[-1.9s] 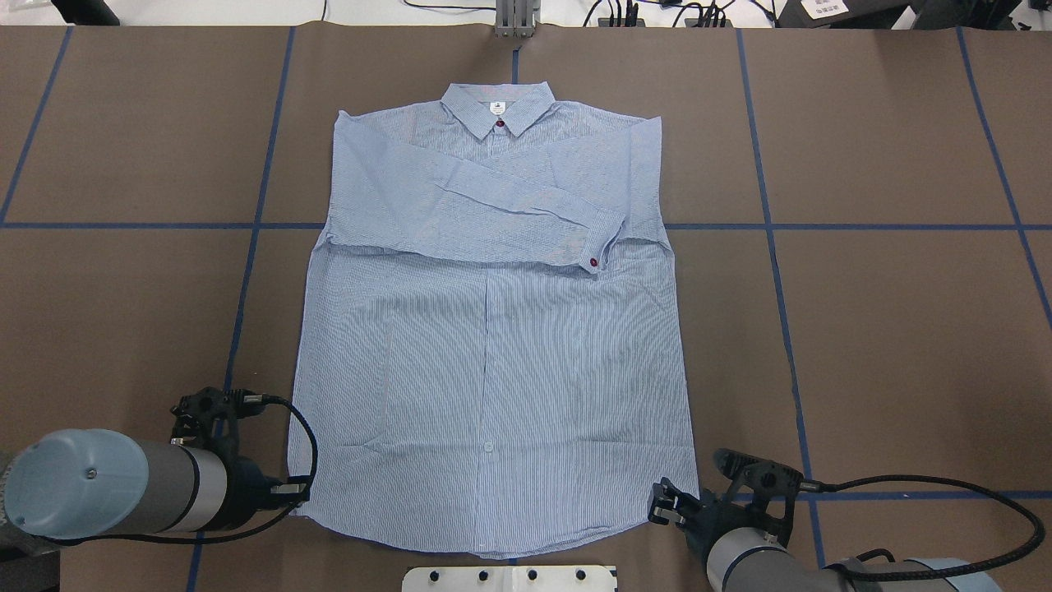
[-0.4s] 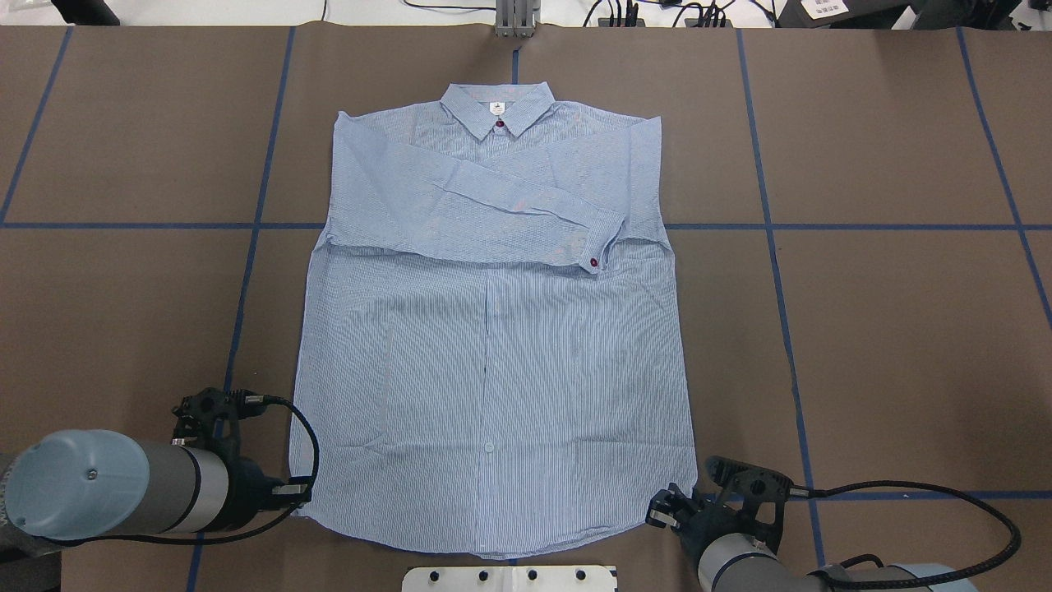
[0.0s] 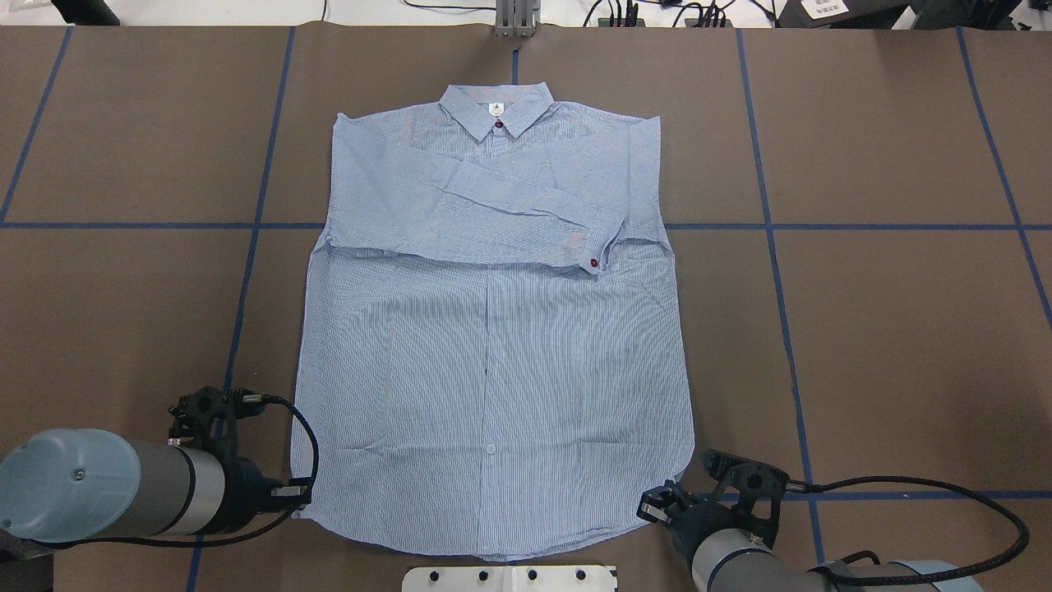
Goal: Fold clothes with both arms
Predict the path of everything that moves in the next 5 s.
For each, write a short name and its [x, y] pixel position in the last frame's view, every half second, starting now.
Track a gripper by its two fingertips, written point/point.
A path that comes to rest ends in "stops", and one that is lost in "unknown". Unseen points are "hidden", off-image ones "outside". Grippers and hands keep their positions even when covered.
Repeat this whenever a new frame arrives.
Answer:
light blue striped shirt: [495, 332] [490, 346] [492, 394] [488, 367] [485, 309] [482, 283] stops
robot's left gripper: [302, 497]/[303, 497] [297, 518]/[298, 518] [258, 582]/[258, 582] [264, 506]/[265, 505] [269, 288]/[269, 287] [280, 197]/[281, 196] [299, 187]/[299, 187] [304, 187]/[307, 187] [281, 176]/[322, 177] [259, 178]/[321, 182] [256, 180]/[318, 185]
robot's right gripper: [668, 486]/[669, 487] [678, 486]/[679, 486] [738, 523]/[740, 524] [711, 440]/[713, 441] [691, 281]/[693, 281] [672, 198]/[673, 199] [654, 180]/[656, 180] [659, 175]/[660, 176] [649, 159]/[667, 165] [588, 183]/[643, 200] [506, 236]/[563, 248]

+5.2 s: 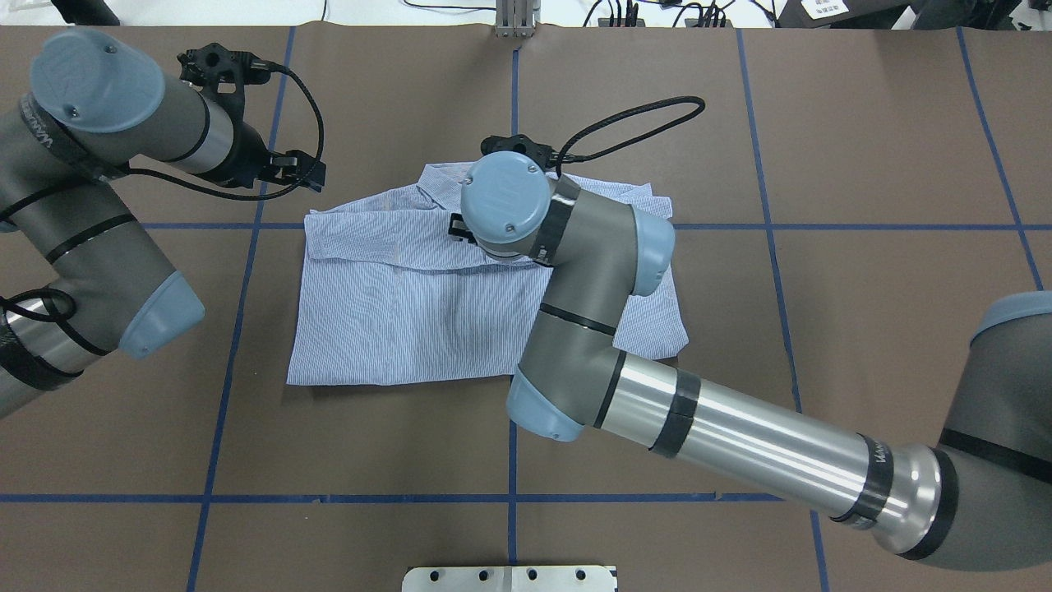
robot's right gripper: [483, 240]/[537, 249] [469, 253]/[515, 254] [484, 260]/[504, 258] [489, 260]/[498, 259] [483, 260]/[502, 258] [484, 262]/[503, 260] [481, 264]/[501, 262] [487, 266]/[498, 265] [489, 250]/[489, 250] [494, 203]/[494, 203] [479, 173]/[479, 173]

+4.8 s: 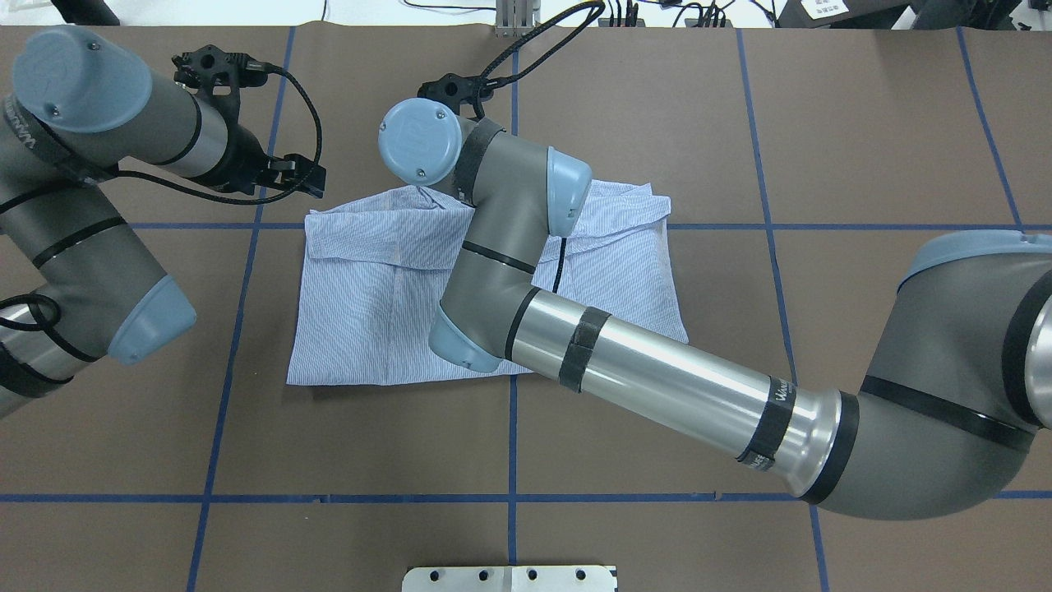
robot's left gripper: [257, 187]/[319, 191] [259, 189]/[321, 192] [262, 241]/[324, 240] [264, 318]/[326, 318] [270, 362]/[330, 364] [276, 372]/[335, 375] [293, 378]/[342, 381] [307, 379]/[341, 381] [305, 358]/[306, 358] [275, 322]/[277, 322] [272, 332]/[313, 334]
robot's right gripper: [489, 181]/[489, 181] [468, 176]/[469, 176] [495, 185]/[539, 183] [623, 197]/[690, 186] [664, 205]/[732, 193] stops

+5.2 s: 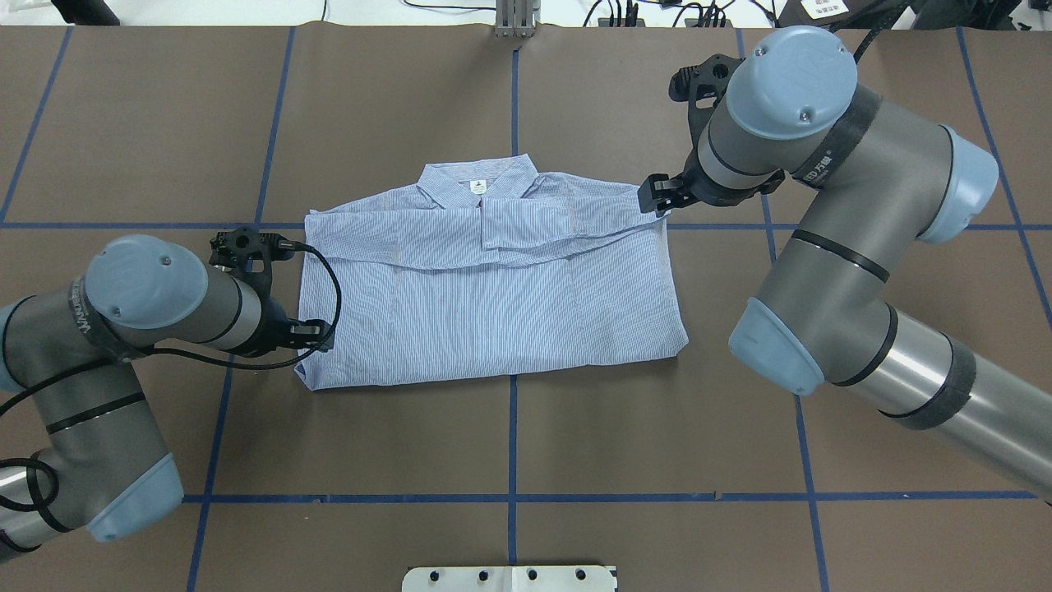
light blue striped shirt: [487, 281] [487, 281] [487, 281] [487, 281] [480, 278] [471, 266] [464, 250] [462, 235] stops
robot's left gripper: [277, 340]/[324, 343] [287, 358]/[326, 359] [290, 364]/[322, 365] [299, 371]/[316, 372] [290, 366]/[290, 366] [258, 292]/[259, 292] [281, 175]/[281, 175] [342, 101]/[342, 101] [292, 95]/[321, 101] [246, 125]/[310, 135] [267, 156]/[332, 161]
robot's right gripper: [659, 210]/[727, 199] [656, 213]/[724, 203] [655, 216]/[723, 205] [653, 217]/[721, 206] [647, 216]/[715, 207] [646, 217]/[714, 208] [646, 217]/[714, 208] [645, 216]/[713, 208] [625, 223]/[693, 219] [577, 214]/[634, 228] [596, 236]/[643, 259]

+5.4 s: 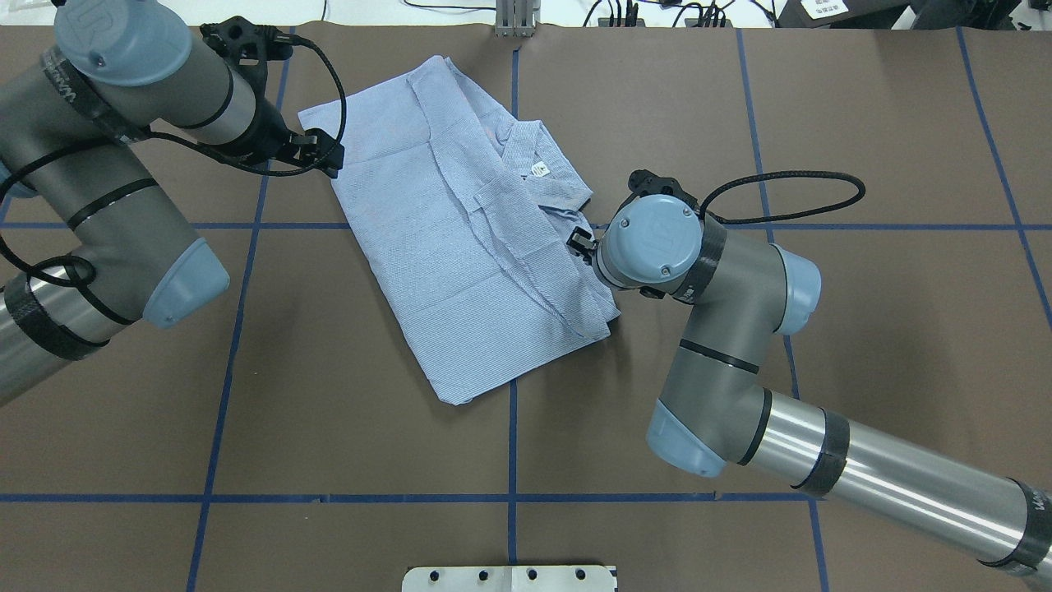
light blue striped shirt: [462, 229] [462, 229] [462, 229] [462, 229] [464, 234] [473, 258] [483, 273] [491, 285] stops
robot's left gripper: [270, 167]/[334, 171] [270, 170]/[333, 175] [270, 172]/[334, 177] [271, 173]/[334, 178] [271, 173]/[335, 177] [277, 179]/[340, 183] [279, 180]/[342, 183] [281, 180]/[345, 183] [281, 180]/[345, 184] [262, 187]/[325, 198] [239, 191]/[300, 210]
robot's right gripper: [590, 260]/[626, 280] [590, 281]/[621, 298] [596, 288]/[626, 305] [595, 293]/[619, 308] [605, 302]/[605, 302] [604, 358]/[604, 358] [603, 404]/[603, 404] [588, 360]/[623, 375] [545, 272]/[614, 288] [521, 227]/[593, 237] [478, 225]/[546, 221]

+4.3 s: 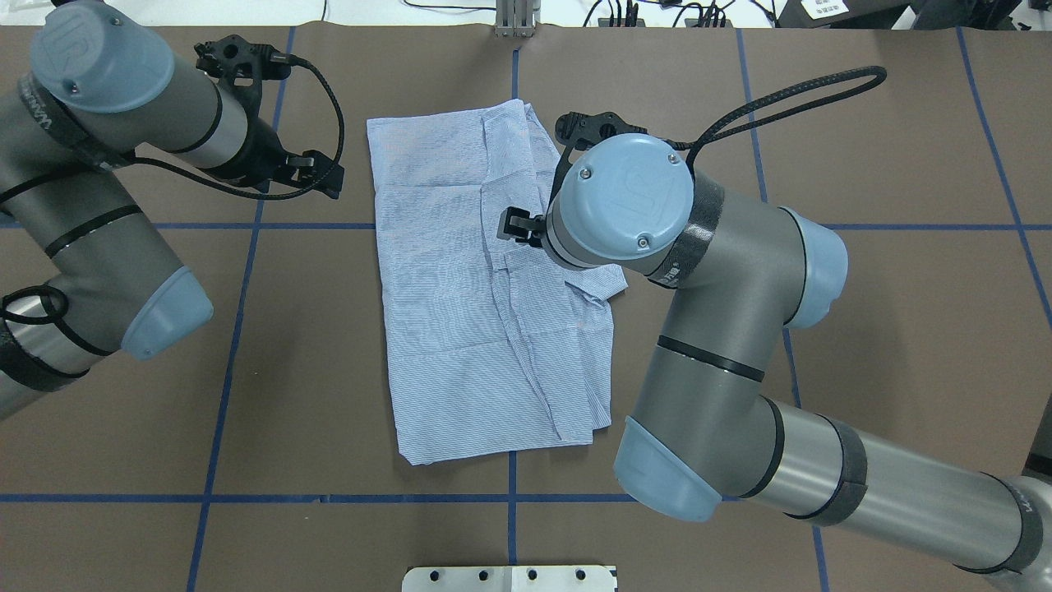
robot's left gripper: [270, 185]/[334, 192] [243, 190]/[304, 208] [238, 192]/[299, 212] [238, 194]/[299, 214] [238, 195]/[299, 214] [238, 198]/[299, 217] [206, 171]/[267, 192] [182, 160]/[243, 183] stops
robot's right gripper: [525, 237]/[596, 250] [495, 225]/[564, 225] [458, 233]/[520, 217] [461, 266]/[512, 236] [482, 288]/[526, 252] [481, 286]/[524, 252] [482, 288]/[526, 256] [491, 286]/[533, 253] [504, 287]/[544, 252] [533, 285]/[572, 248] [607, 267]/[648, 225]

